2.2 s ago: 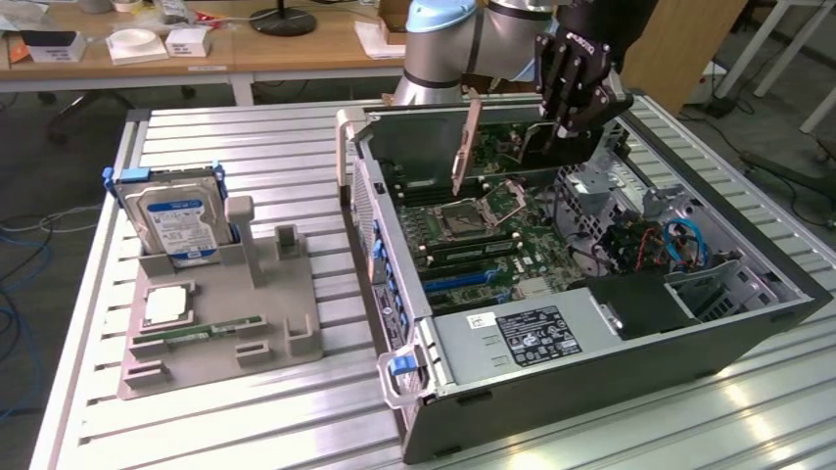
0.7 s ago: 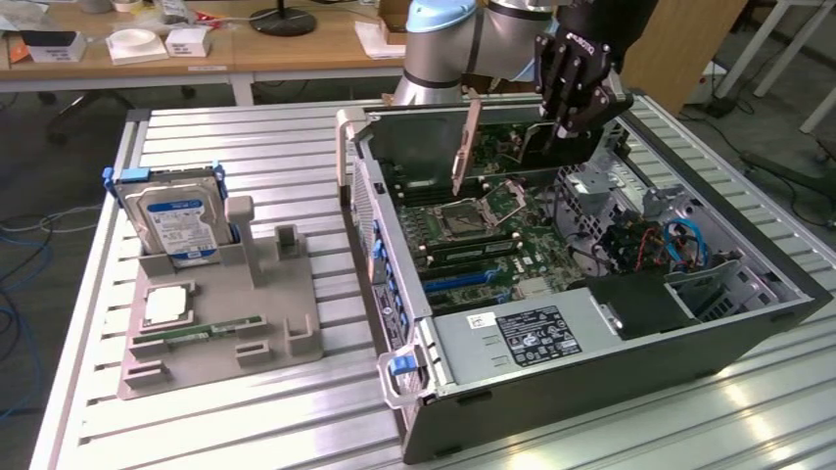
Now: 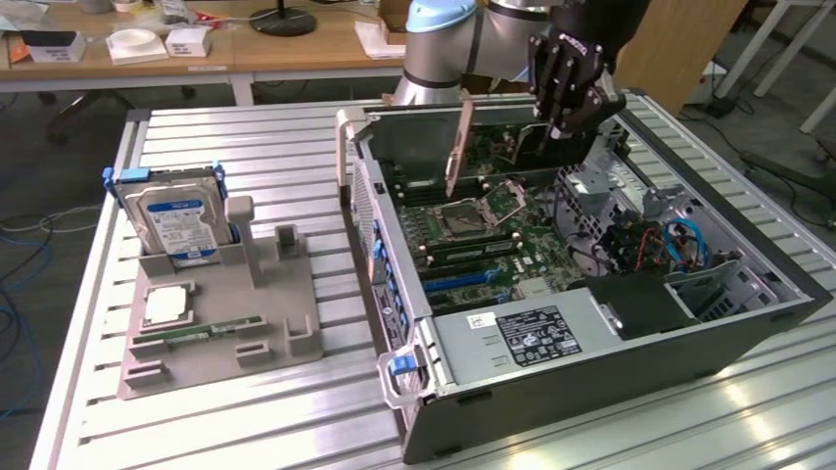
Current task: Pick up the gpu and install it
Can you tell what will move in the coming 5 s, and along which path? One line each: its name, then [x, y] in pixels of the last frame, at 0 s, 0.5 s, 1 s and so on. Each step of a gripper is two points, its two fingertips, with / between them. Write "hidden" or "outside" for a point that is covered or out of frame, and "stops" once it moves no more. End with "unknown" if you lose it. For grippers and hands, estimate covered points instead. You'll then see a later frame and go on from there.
graphics card: [524, 148] [522, 150] [520, 153] [519, 157] [516, 159] [514, 161] [510, 164] [506, 166] [503, 169] [500, 173] [497, 177]
gripper: [537, 168]/[545, 179] [535, 171]/[542, 182] [534, 173]/[541, 184] [532, 176]/[540, 187] [531, 179]/[538, 190] [527, 181]/[534, 192] [522, 182]/[529, 194] [517, 184]/[523, 196] [513, 187]/[520, 198] [510, 190]/[516, 202] [507, 194]/[514, 205]

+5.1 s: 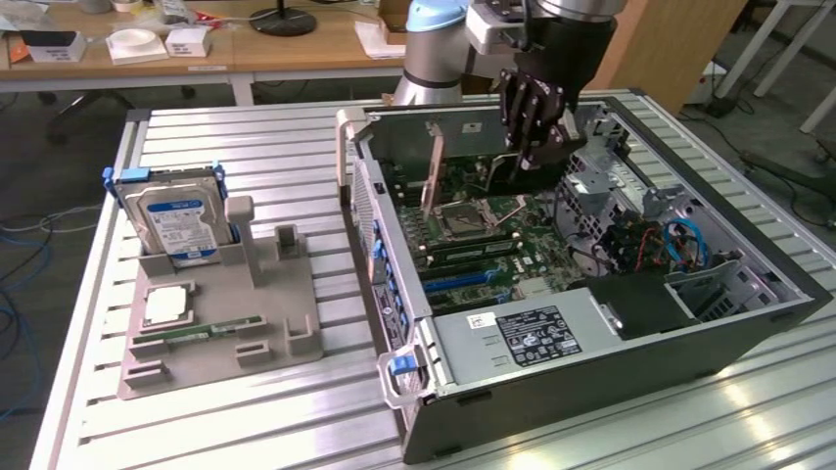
graphics card: [496, 178] [495, 181] [492, 184] [491, 187] [489, 190] [485, 193] [482, 196] [479, 199] [478, 202] [477, 205] [477, 209]
gripper: [507, 194]/[513, 206] [505, 197]/[511, 209] [502, 200]/[509, 212] [500, 203]/[506, 215] [498, 206]/[504, 217] [493, 208]/[499, 220] [489, 211]/[495, 222] [486, 213]/[492, 225] [484, 216]/[490, 228] [483, 219]/[489, 231] [483, 223]/[488, 234]

